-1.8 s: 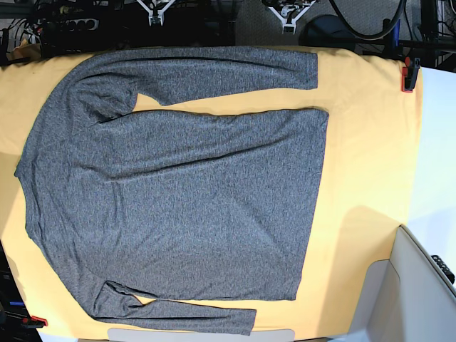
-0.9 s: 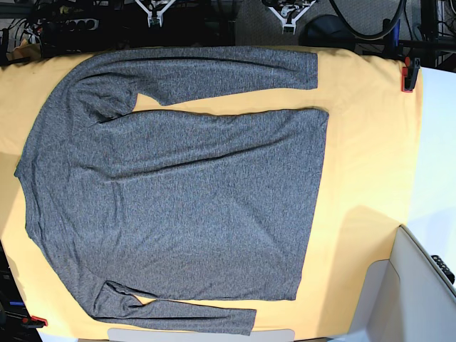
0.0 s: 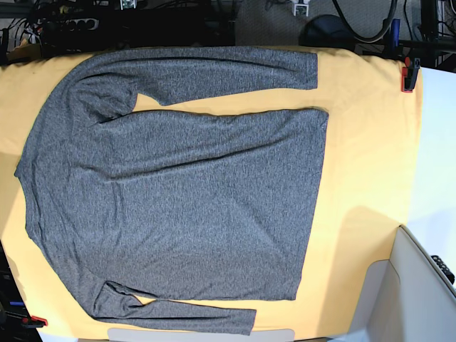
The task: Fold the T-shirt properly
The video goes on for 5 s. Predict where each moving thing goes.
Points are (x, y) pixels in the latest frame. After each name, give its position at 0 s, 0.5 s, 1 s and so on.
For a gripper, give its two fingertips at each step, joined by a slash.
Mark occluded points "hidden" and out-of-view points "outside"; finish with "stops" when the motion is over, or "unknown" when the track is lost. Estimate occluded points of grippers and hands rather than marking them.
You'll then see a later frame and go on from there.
robot's left gripper: (290, 0)/outside (306, 8)/(305, 8) (327, 55)/(326, 55) (305, 68)/(297, 66) (338, 81)/(326, 76) (340, 86)/(325, 81) (339, 87)/(323, 81) (339, 86)/(324, 81) (336, 76)/(321, 70) (329, 70)/(312, 65) (316, 71)/(302, 67)
robot's right gripper: outside (96, 4)/(96, 4) (75, 48)/(75, 48) (64, 75)/(64, 75) (52, 69)/(45, 58) (55, 91)/(50, 79) (67, 94)/(62, 81) (81, 98)/(76, 86) (86, 85)/(85, 84) (91, 88)/(90, 86) (91, 88)/(90, 86)

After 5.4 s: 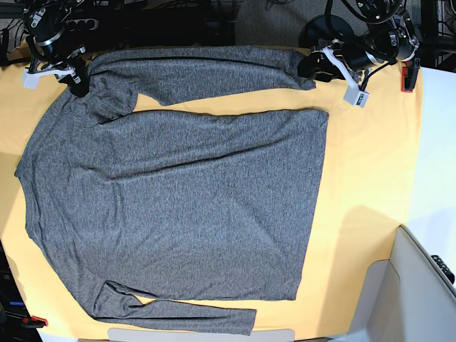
grey long-sleeved T-shirt: (168, 190) (168, 190) (168, 190) (168, 190) (168, 190) (168, 190) (168, 192) (169, 196) (170, 207) stops
robot's left gripper: (314, 70)/(300, 66) (312, 66)/(300, 63) (311, 67)/(299, 64) (315, 70)/(301, 62) (312, 69)/(300, 64) (308, 65)/(306, 64) (308, 64)/(308, 64) (311, 112)/(310, 111) (315, 154)/(314, 153) (318, 135)/(312, 133) (329, 135)/(319, 131)
robot's right gripper: (91, 88)/(90, 86) (91, 88)/(90, 87) (91, 88)/(90, 86) (91, 88)/(90, 86) (93, 90)/(93, 88) (93, 89)/(93, 88) (87, 86)/(86, 86) (72, 113)/(72, 112) (62, 158)/(62, 157) (92, 147)/(89, 144) (85, 151)/(69, 139)

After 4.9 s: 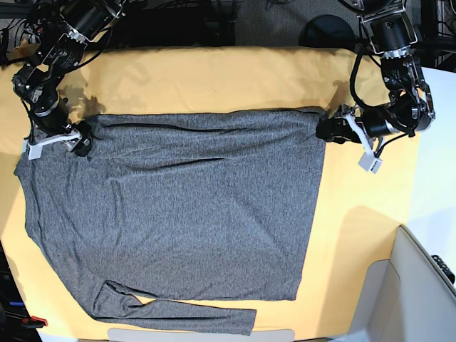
grey long-sleeved T-shirt: (170, 209) (170, 209) (170, 209) (170, 209) (170, 209) (170, 209) (170, 209) (170, 209) (170, 218) (170, 232) (170, 242)
robot's left gripper: (329, 135)/(319, 132) (332, 134)/(321, 130) (331, 133)/(321, 129) (332, 131)/(321, 127) (332, 125)/(322, 122) (321, 123)/(311, 120) (307, 120)/(298, 116) (300, 116)/(299, 115) (298, 174)/(298, 174) (301, 202)/(300, 202) (321, 198)/(320, 198)
robot's right gripper: (89, 150)/(74, 138) (56, 133)/(46, 116) (60, 149)/(55, 130) (54, 148)/(51, 130) (53, 140)/(51, 130) (56, 139)/(54, 129) (60, 131)/(60, 131) (61, 130)/(61, 129) (69, 180)/(69, 180) (66, 195)/(66, 194) (62, 193)/(62, 193)

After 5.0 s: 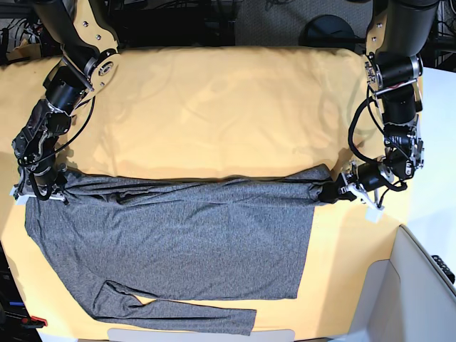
robot's left gripper: (321, 198)/(320, 198) (321, 188)/(314, 191) (317, 186)/(309, 189) (316, 186)/(309, 188) (316, 185)/(309, 188) (316, 183)/(309, 186) (302, 182)/(293, 184) (300, 182)/(292, 183) stops
robot's right gripper: (62, 193)/(62, 193) (66, 199)/(60, 190) (58, 207)/(52, 194) (42, 189)/(42, 175) (34, 169)/(36, 154) (37, 187)/(40, 172) (40, 189)/(41, 178) (58, 205)/(58, 194) (49, 197)/(49, 186) (35, 191)/(35, 180) (31, 188)/(32, 178)

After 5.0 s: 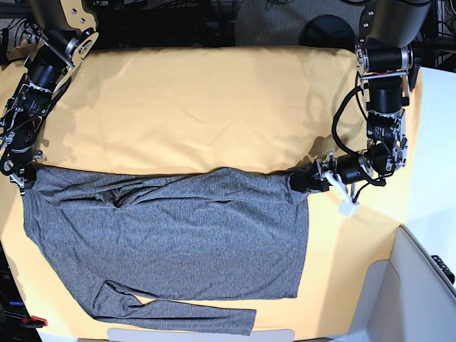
grey long-sleeved T-shirt: (165, 239) (164, 239) (163, 239) (163, 235) (164, 202) (166, 180) (167, 168) (167, 162) (167, 158) stops
robot's left gripper: (299, 180)/(290, 182) (285, 179)/(276, 179) (280, 177)/(279, 177) (299, 169)/(297, 169) (332, 129)/(330, 128) (343, 98)/(341, 98) (341, 84)/(339, 83) (336, 64)/(335, 63) (334, 64)/(331, 62) (335, 64)/(328, 61) (348, 67)/(339, 64)
robot's right gripper: (31, 188)/(32, 178) (32, 186)/(33, 176) (35, 181)/(35, 180) (34, 170)/(34, 169) (10, 148)/(10, 147) (21, 97)/(21, 97) (21, 89)/(21, 88) (13, 91)/(13, 90) (15, 86)/(15, 85) (13, 94)/(11, 81) (9, 94)/(6, 81)

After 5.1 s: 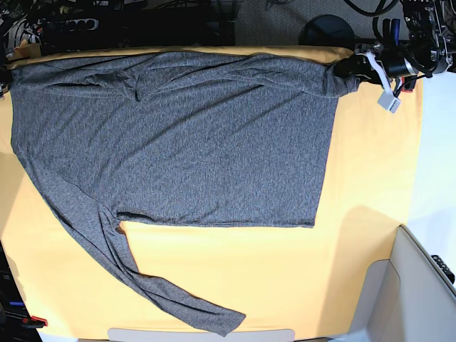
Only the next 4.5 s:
robot's left gripper: (349, 68)/(340, 64) (370, 70)/(360, 67) (389, 92)/(377, 86) (407, 98)/(394, 93) (400, 102)/(387, 96) (391, 128)/(378, 121) (365, 179)/(355, 178) (346, 200)/(338, 205) (323, 210)/(315, 215) (320, 209)/(311, 213)
robot's right gripper: (8, 94)/(6, 81) outside (11, 164)/(2, 154) (83, 134)/(68, 135) (128, 102)/(113, 111) (83, 128)/(66, 134) (44, 180)/(29, 179) (29, 183)/(19, 174) (16, 187)/(8, 176) (17, 184)/(9, 173)

